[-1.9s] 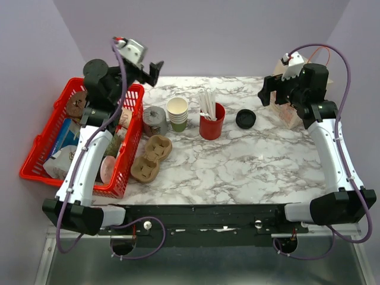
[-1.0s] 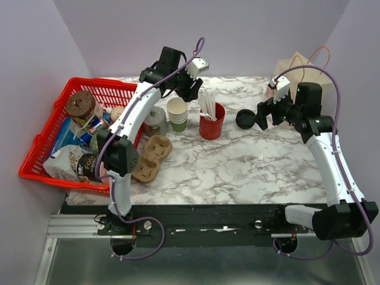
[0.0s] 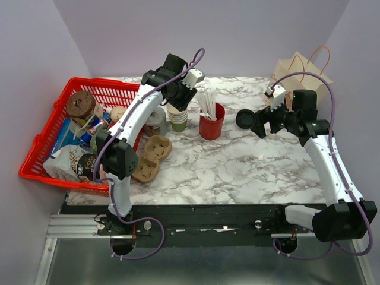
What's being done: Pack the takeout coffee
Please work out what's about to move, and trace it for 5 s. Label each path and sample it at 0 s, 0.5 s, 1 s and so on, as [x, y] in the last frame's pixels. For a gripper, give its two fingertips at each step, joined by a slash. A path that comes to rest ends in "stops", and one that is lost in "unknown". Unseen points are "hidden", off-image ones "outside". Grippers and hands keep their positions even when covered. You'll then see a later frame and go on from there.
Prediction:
green paper cup: [178, 110] [178, 110] [177, 110] [179, 109] [175, 106] [173, 98] [182, 124] [193, 159] [208, 168] [216, 168] [219, 166]
robot's left gripper: [179, 103]/[186, 109] [180, 106]/[185, 111] [182, 111]/[185, 113] [184, 109]/[184, 109] [179, 105]/[179, 105] [179, 94]/[179, 94] [179, 114]/[179, 114] [193, 165]/[193, 165] [212, 173]/[212, 173] [220, 172]/[220, 172] [230, 150]/[231, 163]
robot's right gripper: [252, 128]/[268, 118] [252, 128]/[268, 118] [252, 129]/[267, 119] [251, 129]/[267, 119] [251, 129]/[267, 119] [251, 129]/[266, 119] [251, 127]/[266, 118] [251, 127]/[267, 118] [254, 118]/[272, 111] [255, 117]/[272, 110] [252, 108]/[269, 98]

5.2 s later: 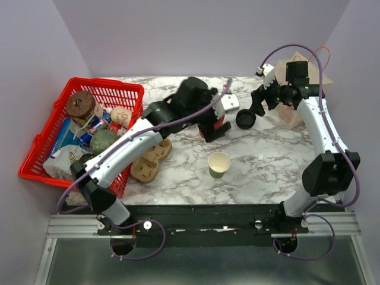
black cup lid: [246, 118] [246, 118] [246, 118] [246, 118] [246, 118] [246, 118] [247, 117] [248, 116] [250, 114] [252, 112] [250, 116]
robot's left gripper: [219, 116]/[227, 137] [186, 83]/[199, 103] [181, 82]/[196, 99] [179, 81]/[195, 98] [180, 82]/[195, 98] [179, 82]/[194, 98] [179, 83]/[194, 99] [179, 85]/[194, 101] [181, 91]/[194, 108] [181, 94]/[193, 111] [181, 96]/[193, 113]
robot's right gripper: [250, 110]/[262, 98] [252, 121]/[254, 109] [242, 120]/[242, 110] [237, 122]/[240, 115] [238, 123]/[242, 117] [239, 123]/[242, 119] [241, 121]/[241, 121] [245, 117]/[245, 117] [247, 115]/[247, 115] [248, 111]/[248, 111] [250, 107]/[250, 107]

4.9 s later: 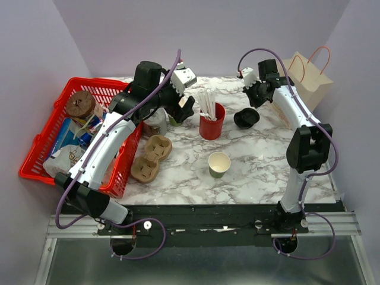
black cup lid: [250, 116] [249, 117] [249, 117] [248, 116] [248, 115] [238, 129] [231, 143] [226, 155] [223, 156] stops
black cup lid: [243, 119] [243, 119] [243, 119] [244, 119] [244, 119] [240, 123] [237, 126] stops
robot's left gripper: [181, 95]/[193, 112] [181, 97]/[193, 114] [181, 99]/[193, 116] [181, 99]/[193, 116] [181, 99]/[193, 116] [182, 107]/[193, 125] [194, 134]/[201, 155] [197, 139]/[202, 160] [202, 139]/[208, 158] [208, 137]/[214, 156] [213, 137]/[217, 156]
robot's right gripper: [251, 105]/[251, 105] [248, 123]/[250, 117] [244, 122]/[247, 116] [243, 122]/[245, 119] [245, 119]/[245, 119] [241, 115]/[241, 115] [232, 141]/[232, 141] [230, 154]/[230, 154] [227, 151]/[227, 151] stops

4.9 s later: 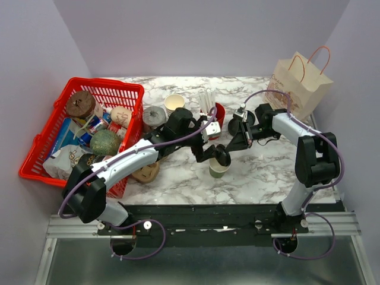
robot's left gripper: [212, 137]/[217, 156] [215, 141]/[219, 159] [218, 142]/[222, 161] [220, 143]/[224, 161] [224, 140]/[227, 159] [226, 140]/[230, 157] [226, 144]/[229, 160] [226, 145]/[229, 161] [225, 146]/[228, 162] [224, 146]/[227, 163] [213, 137]/[221, 151]
robot's right gripper: [225, 150]/[225, 150] [225, 149]/[225, 150] [225, 150]/[225, 151] [230, 145]/[231, 146] [232, 152]/[234, 151] [232, 153]/[235, 152] [233, 150]/[237, 149] [232, 153]/[238, 151] [232, 154]/[237, 151] [235, 153]/[242, 149] [238, 129]/[249, 120]

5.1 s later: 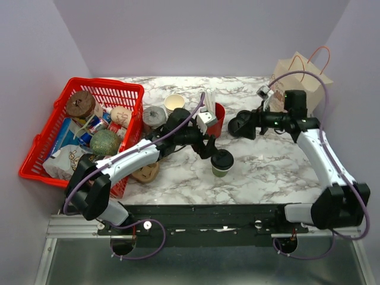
robot's left gripper: [211, 139]/[220, 152] [211, 142]/[220, 151] [210, 147]/[220, 155] [211, 148]/[220, 156] [212, 149]/[221, 158] [214, 150]/[222, 159] [215, 152]/[222, 161] [210, 146]/[219, 154] [212, 143]/[219, 149] [218, 149]/[219, 150] [219, 149]/[221, 152]
robot's right gripper: [235, 132]/[244, 125] [231, 153]/[237, 152] [229, 155]/[234, 156] [227, 157]/[233, 158] [228, 158]/[234, 160] [228, 158]/[234, 160] [228, 158]/[234, 160] [227, 153]/[233, 155] [226, 147]/[232, 149] [226, 149]/[232, 150] [227, 150]/[232, 152]

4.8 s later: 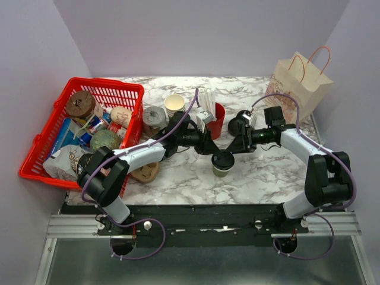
robot's left gripper: [219, 149]/[221, 151] [217, 146]/[221, 151] [218, 148]/[222, 152] [221, 153]/[224, 157] [220, 154]/[223, 158] [221, 154]/[224, 158] [223, 153]/[225, 157] [221, 149]/[225, 155] [224, 153]/[226, 158] [224, 151]/[228, 159] [220, 147]/[226, 154]
robot's right gripper: [227, 150]/[232, 152] [227, 150]/[232, 152] [227, 150]/[232, 152] [227, 150]/[232, 152] [227, 151]/[233, 152] [228, 155]/[234, 155] [229, 156]/[235, 155] [231, 160]/[238, 159] [232, 161]/[238, 159] [231, 162]/[238, 159] [236, 167]/[241, 157]

